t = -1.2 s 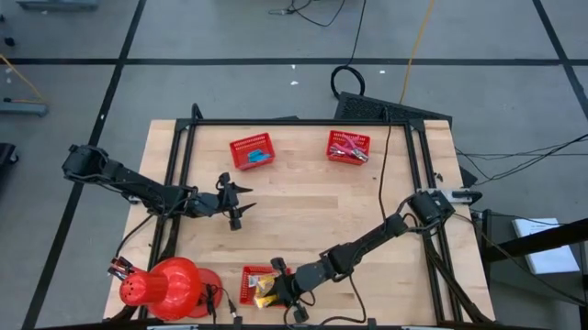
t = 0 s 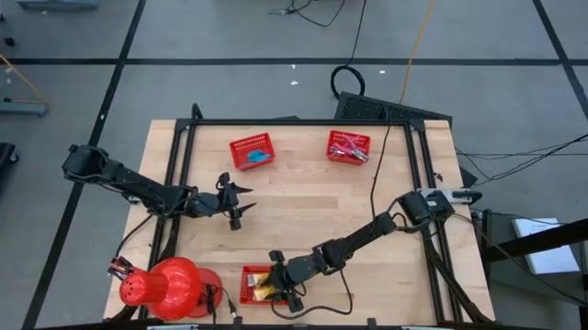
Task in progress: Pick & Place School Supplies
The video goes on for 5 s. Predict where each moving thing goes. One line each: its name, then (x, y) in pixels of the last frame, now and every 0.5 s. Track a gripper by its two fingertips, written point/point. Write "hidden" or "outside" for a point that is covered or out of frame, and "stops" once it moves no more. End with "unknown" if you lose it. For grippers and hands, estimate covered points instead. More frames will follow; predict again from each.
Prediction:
robot's left gripper: (253, 190)/(257, 203) (248, 190)/(252, 203) (232, 188)/(235, 202) (226, 200)/(227, 214) (215, 214)/(210, 229) (203, 249)/(191, 261) (207, 244)/(196, 257) (222, 217)/(217, 232) (230, 199)/(228, 213) (231, 193)/(228, 206) (230, 183)/(230, 196)
robot's right gripper: (264, 298)/(261, 288) (280, 291)/(273, 271) (346, 252)/(340, 236) (365, 236)/(360, 225) (375, 247)/(369, 238) (372, 241)/(369, 235) (366, 225)/(365, 223) (362, 196)/(362, 194) (366, 184)/(366, 182) (371, 188)/(371, 186) (370, 188)/(370, 185)

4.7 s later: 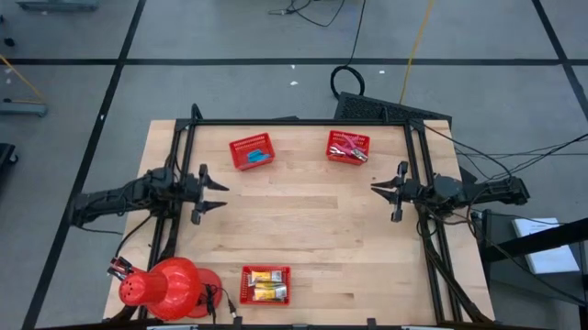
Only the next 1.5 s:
robot's left gripper: (230, 190)/(228, 204) (230, 182)/(230, 195) (228, 174)/(230, 186) (228, 174)/(230, 186)

